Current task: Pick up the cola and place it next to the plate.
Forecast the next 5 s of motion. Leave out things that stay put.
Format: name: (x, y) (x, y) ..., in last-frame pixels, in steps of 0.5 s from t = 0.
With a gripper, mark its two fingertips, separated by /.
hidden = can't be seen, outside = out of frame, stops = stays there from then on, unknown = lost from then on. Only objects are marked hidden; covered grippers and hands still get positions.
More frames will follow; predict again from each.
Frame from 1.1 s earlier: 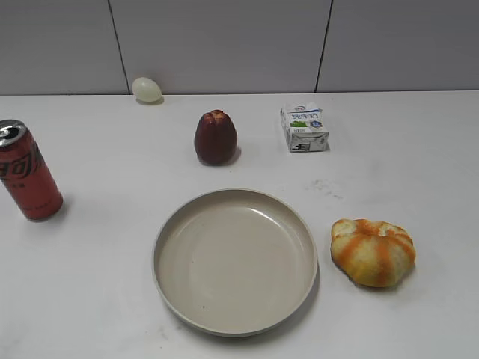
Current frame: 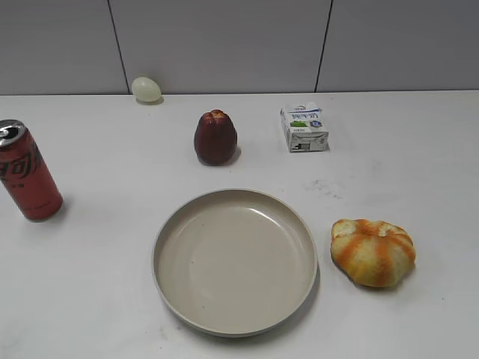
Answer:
red cola can: (27, 170) (27, 170) (27, 170) (27, 170) (27, 170) (26, 170) (47, 168) (101, 197) (114, 220) stops
robot's left gripper: outside outside outside outside/(21, 122) outside/(36, 141) outside/(36, 146) (18, 128)/(57, 139) (80, 154)/(119, 168) (100, 177)/(137, 191) (93, 175)/(135, 193) (81, 153)/(127, 171)

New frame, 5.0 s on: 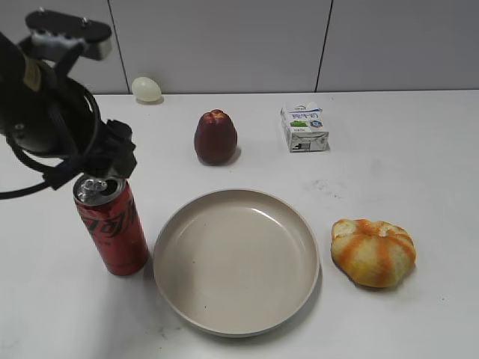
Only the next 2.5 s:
robot's left gripper: (81, 153)/(127, 171) outside/(21, 128) outside outside outside outside

